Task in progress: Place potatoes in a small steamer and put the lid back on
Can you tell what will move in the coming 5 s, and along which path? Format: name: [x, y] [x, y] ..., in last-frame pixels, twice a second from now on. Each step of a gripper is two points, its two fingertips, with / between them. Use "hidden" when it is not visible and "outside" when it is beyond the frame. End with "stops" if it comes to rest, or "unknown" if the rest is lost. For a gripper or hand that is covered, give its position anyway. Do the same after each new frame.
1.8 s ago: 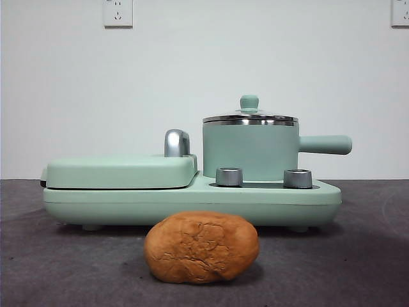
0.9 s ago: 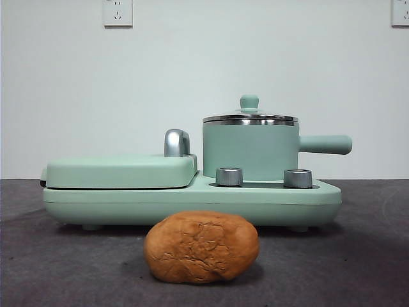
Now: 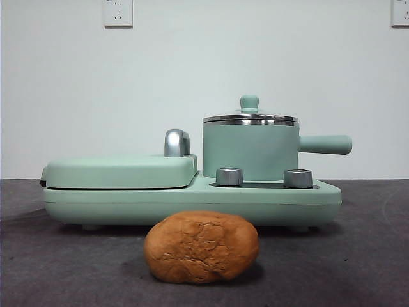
left gripper: outside [21, 4]/[24, 1] [29, 2]/[35, 2] outside [134, 21]/[150, 14] [194, 45]/[211, 39] [234, 67]/[251, 62] [243, 95]/[262, 92] [244, 106]/[264, 104] [251, 107]/[262, 105] [254, 107]/[262, 104]

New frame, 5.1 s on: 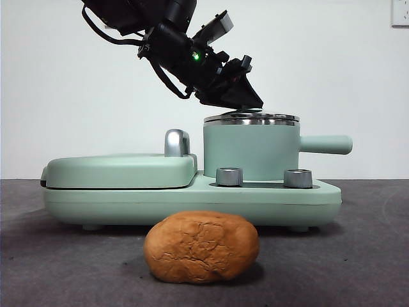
glass lid with mint green knob: [252, 114] [250, 110] [236, 60] [189, 35] [143, 18] [77, 22] [14, 21] [0, 28] stops
brown potato: [201, 247] [201, 247] [201, 247] [201, 247] [201, 247] [201, 247] [201, 247] [201, 247] [201, 247] [205, 250] [246, 139]
left gripper: [254, 107]/[262, 104] [253, 103]/[261, 100] [238, 49]/[247, 45] [191, 21]/[201, 17] [146, 2]/[157, 0] [81, 4]/[93, 0] [12, 0]/[25, 0] outside outside outside outside
right gripper: outside outside outside outside [402, 4]/[406, 7] [372, 18]/[378, 23] [311, 64]/[324, 72] [235, 149]/[249, 146] [204, 210]/[222, 200] [206, 241]/[225, 227] [244, 125]/[266, 125]

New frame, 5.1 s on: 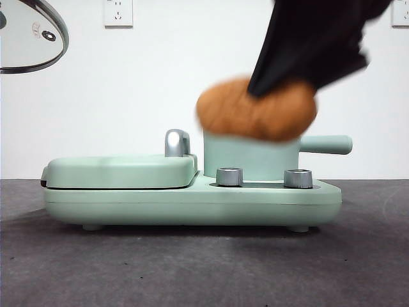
glass lid with mint green knob: [0, 29] [0, 26] [0, 26] [0, 26] [0, 26] [0, 26] [0, 26] [0, 25] [15, 20] [70, 22] [140, 52]
brown potato: [256, 109] [285, 4] [276, 39] [255, 91] [252, 118] [252, 130] hidden hidden hidden hidden hidden
right gripper: [253, 93]/[276, 97] [276, 0]/[306, 0] [269, 27]/[301, 29] [249, 83]/[276, 81] [246, 111]/[268, 108] [248, 116]/[268, 114] [250, 99]/[272, 100] [290, 51]/[317, 54] [351, 41]/[382, 47] [381, 16]/[407, 25] [392, 1]/[408, 10]

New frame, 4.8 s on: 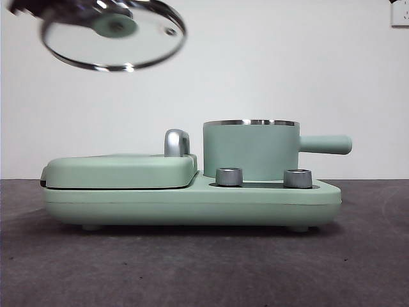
glass lid with mint green knob: [114, 33] [173, 74] [214, 84] [238, 96] [244, 107] [247, 112] [250, 112] [251, 113] stops
left gripper: [117, 16]/[129, 12] [177, 60]/[187, 56] [217, 73]/[226, 69] [241, 86]/[249, 82] [247, 100]/[255, 96] [250, 105]/[258, 102] [252, 105]/[260, 102] [254, 106]/[262, 103] [250, 108]/[264, 105] [243, 107]/[262, 104] [221, 82]/[241, 72]
right gripper: [392, 2]/[408, 11] [392, 1]/[408, 10] [394, 3]/[408, 12] [396, 5]/[408, 14] [397, 7]/[408, 16] [398, 8]/[408, 17] stops

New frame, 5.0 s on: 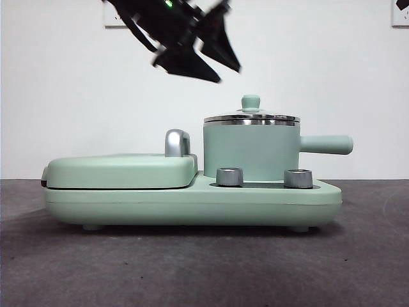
left gripper: [220, 81]/[240, 70] [160, 61]/[180, 48] [99, 49]/[120, 33] [48, 47]/[70, 27] [37, 35]/[49, 24] [39, 29]/[44, 26] outside outside outside outside outside

